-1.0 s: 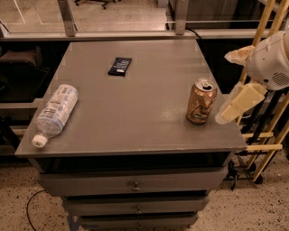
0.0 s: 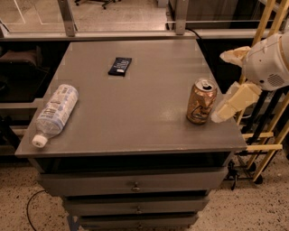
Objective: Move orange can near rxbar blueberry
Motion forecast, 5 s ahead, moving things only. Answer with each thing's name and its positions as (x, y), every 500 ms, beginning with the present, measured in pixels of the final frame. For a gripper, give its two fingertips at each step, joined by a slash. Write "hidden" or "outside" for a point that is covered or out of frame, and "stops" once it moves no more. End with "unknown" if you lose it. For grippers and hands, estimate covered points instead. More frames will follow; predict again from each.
orange can: (201, 101) (201, 101) (201, 101) (201, 101) (201, 100) (196, 93) (186, 77) (176, 65) (169, 61) (157, 54) (146, 49)
robot gripper: (213, 119)/(220, 55) (207, 117)/(217, 56) (203, 118)/(214, 59) (198, 117)/(208, 67) (194, 111)/(204, 75) (189, 101)/(198, 73) (178, 84)/(188, 56) (168, 72)/(179, 43) (162, 68)/(172, 40) (149, 60)/(160, 35) (139, 54)/(148, 32)

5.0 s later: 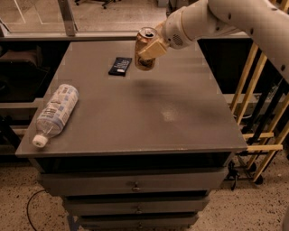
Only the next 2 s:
orange can: (146, 49) (140, 49) (139, 53) (138, 57) (138, 57)
robot gripper: (139, 54)/(148, 32) (133, 54)/(142, 34) (131, 58)/(140, 38) (130, 61)/(139, 42) (130, 62)/(139, 43)

